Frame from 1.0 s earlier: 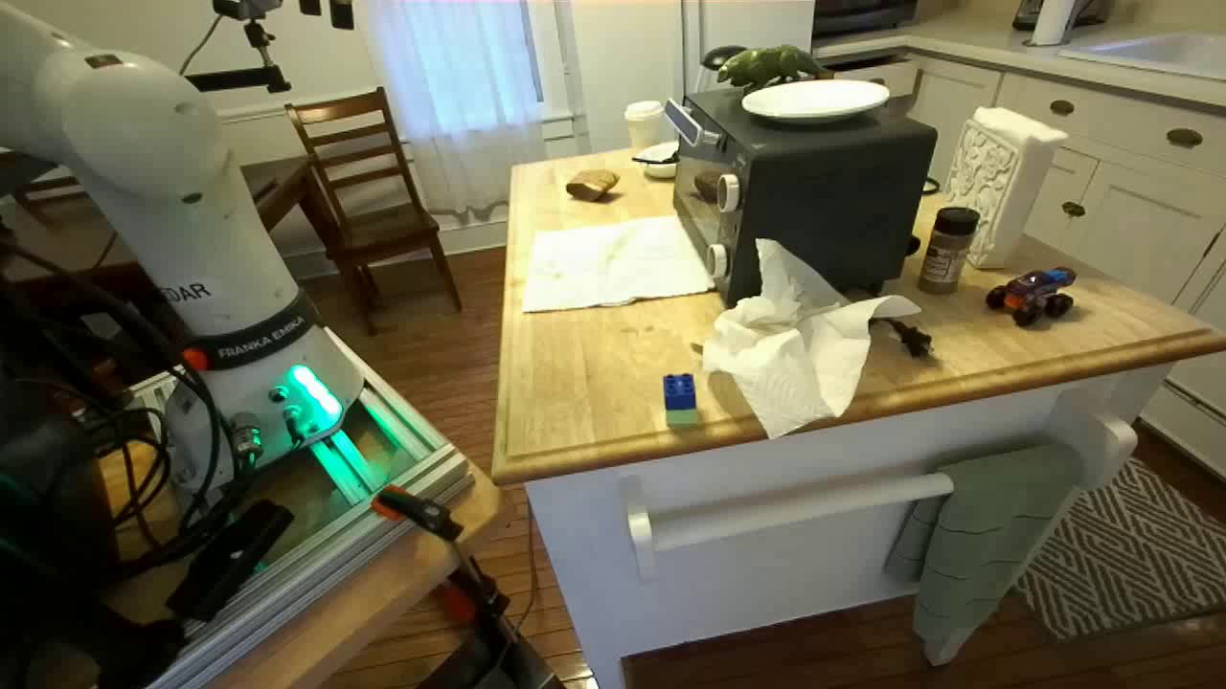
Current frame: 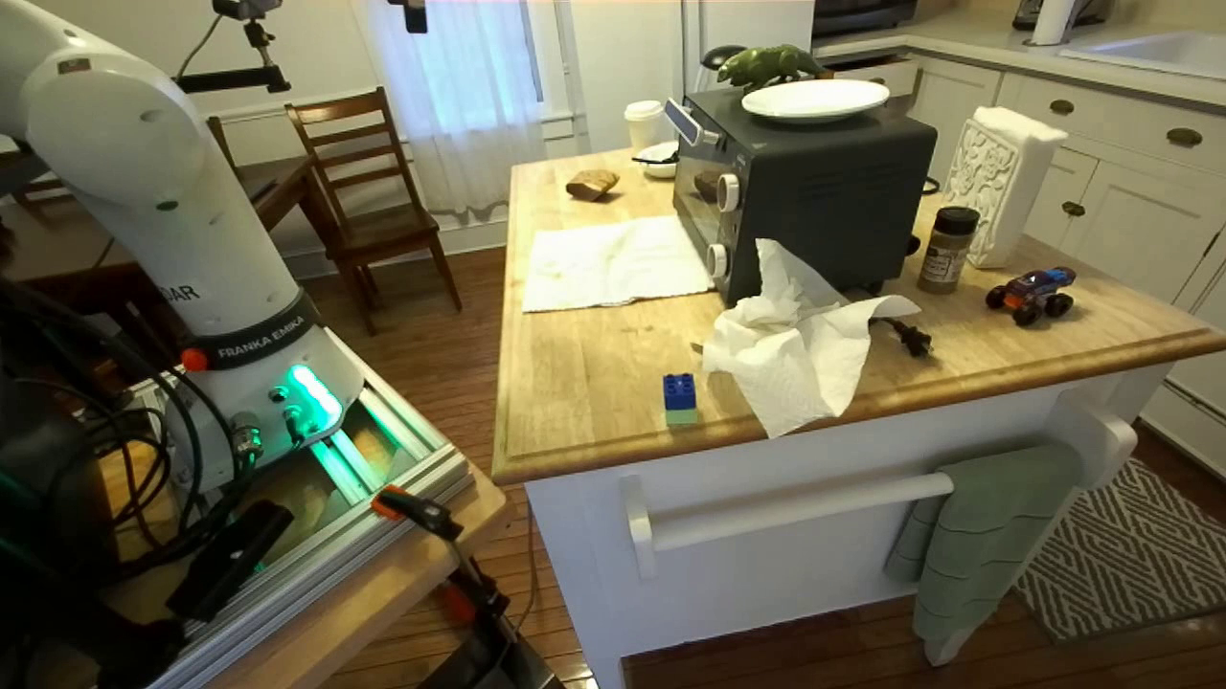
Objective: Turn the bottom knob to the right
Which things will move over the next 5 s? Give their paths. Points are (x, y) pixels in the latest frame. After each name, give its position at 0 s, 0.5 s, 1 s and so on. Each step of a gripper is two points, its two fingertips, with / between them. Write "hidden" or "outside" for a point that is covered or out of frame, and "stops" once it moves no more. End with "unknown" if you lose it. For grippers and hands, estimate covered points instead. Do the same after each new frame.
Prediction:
gripper: (419, 33)/(403, 7) (523, 81)/(513, 45) (580, 156)/(572, 117) (596, 199)/(585, 159) (628, 206)/(615, 166) (675, 246)/(661, 206) (700, 266)/(686, 230) (721, 269)/(705, 236) (722, 283)/(710, 257) stops

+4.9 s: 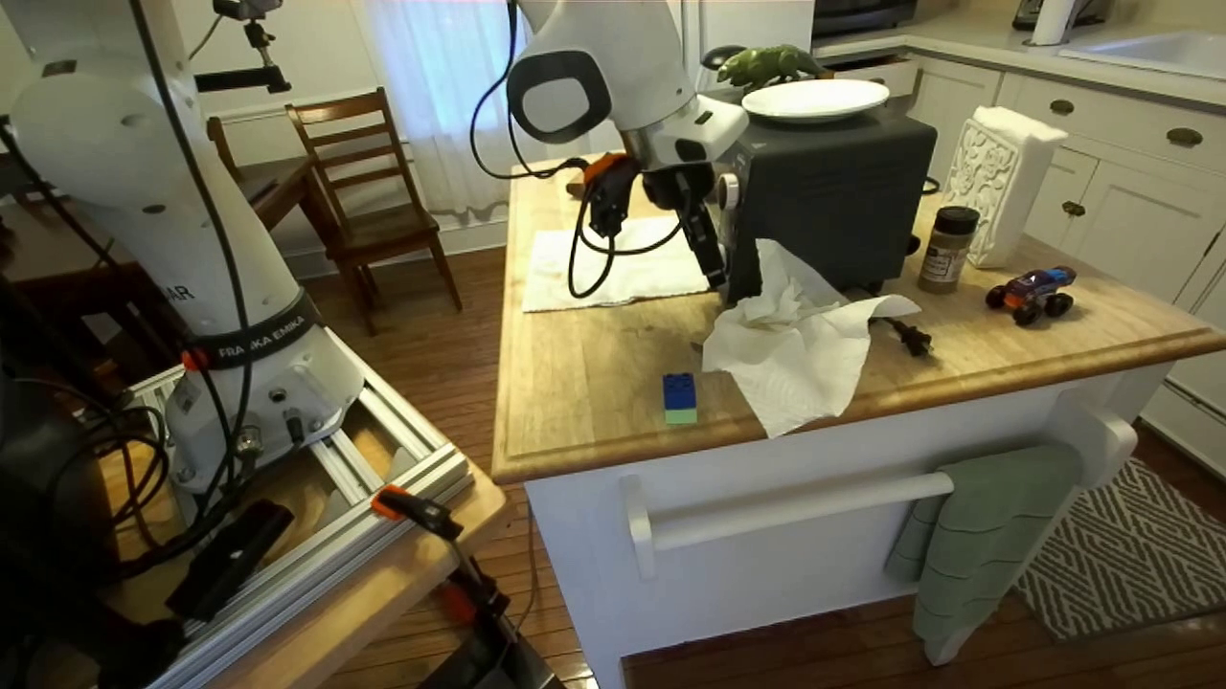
gripper: (717, 284)/(710, 267) (707, 283)/(703, 261) (701, 278)/(701, 253) (699, 281)/(698, 252) (697, 280)/(698, 249) (696, 274)/(699, 242) (692, 277)/(698, 245) (691, 276)/(698, 244) (694, 300)/(707, 242) (689, 308)/(700, 244) (675, 267)/(672, 202)

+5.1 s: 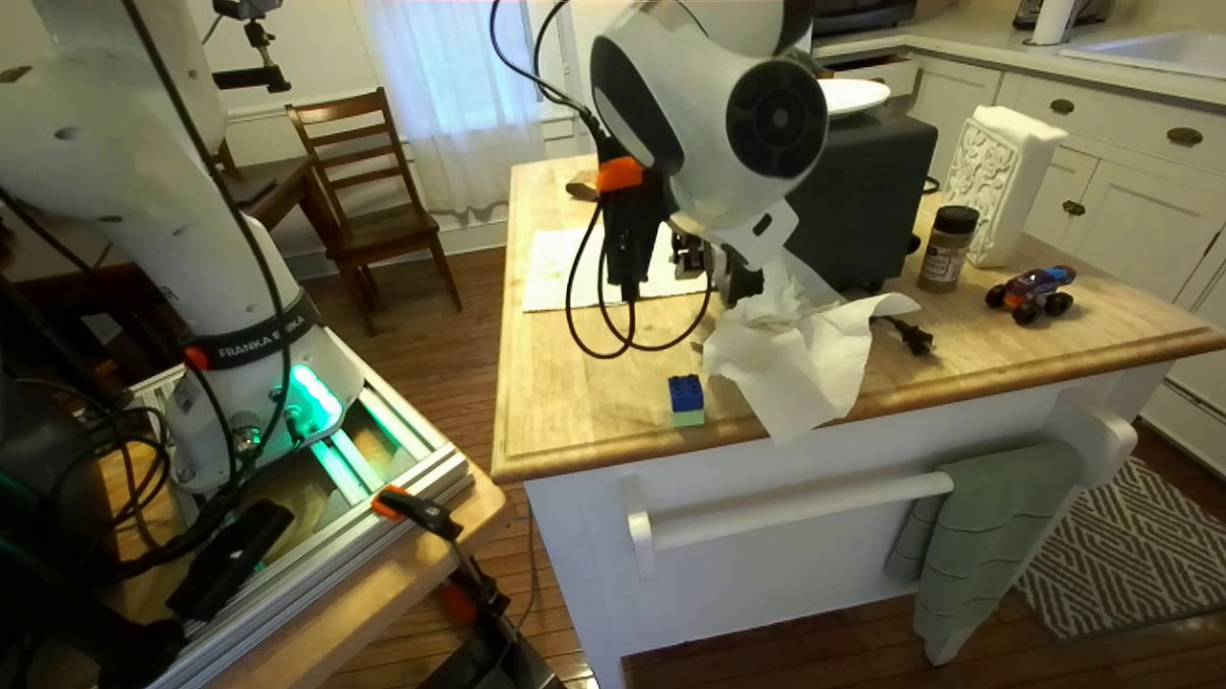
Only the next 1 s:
gripper: (671, 262)/(667, 196) (675, 222)/(664, 164) (643, 182)/(635, 146)

